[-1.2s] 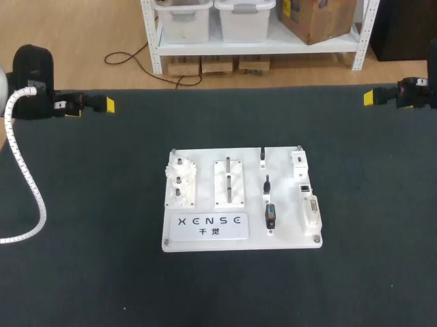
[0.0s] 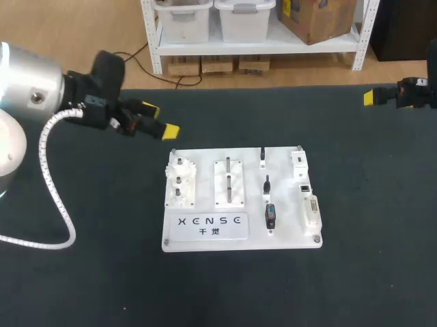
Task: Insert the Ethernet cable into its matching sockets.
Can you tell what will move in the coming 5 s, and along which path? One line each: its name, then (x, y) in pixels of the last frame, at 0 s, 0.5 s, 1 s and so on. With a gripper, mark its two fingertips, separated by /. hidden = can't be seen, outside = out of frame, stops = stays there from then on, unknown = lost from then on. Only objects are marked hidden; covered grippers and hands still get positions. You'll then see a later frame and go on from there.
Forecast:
black Ethernet plug: (267, 185) (267, 185) (267, 185) (267, 185) (267, 185) (267, 185) (267, 185) (267, 185) (267, 184) (268, 182) (278, 176)
robot's left gripper: (155, 113)/(174, 131) (187, 135)/(187, 167) (197, 143)/(198, 176) (197, 155)/(200, 189) stops
robot's right gripper: (367, 101)/(397, 103) (367, 101)/(397, 103) (367, 101)/(397, 103) (367, 101)/(397, 103) (358, 101)/(388, 101) (286, 136)/(321, 134) (251, 173)/(291, 166) (252, 184)/(293, 176) (256, 186)/(286, 182) (266, 185)/(271, 184) (270, 174)/(276, 173)

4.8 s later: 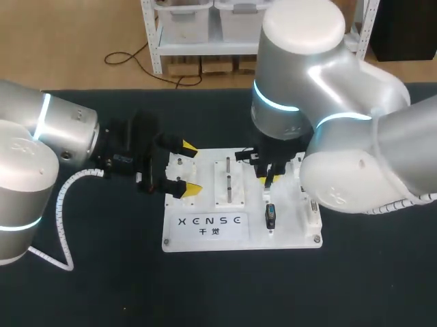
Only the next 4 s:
black Ethernet plug: (269, 181) (291, 168) (307, 175) (307, 178) (307, 178) (306, 178) (306, 178) (308, 181) (308, 182)
robot's right gripper: (266, 180)/(272, 179) (287, 169)/(293, 168) (304, 175)/(310, 174) (304, 179)/(310, 178) (305, 179)/(311, 178) (304, 178)/(309, 177) (303, 177)/(308, 176) (306, 181)/(311, 180) (305, 183)/(311, 182)

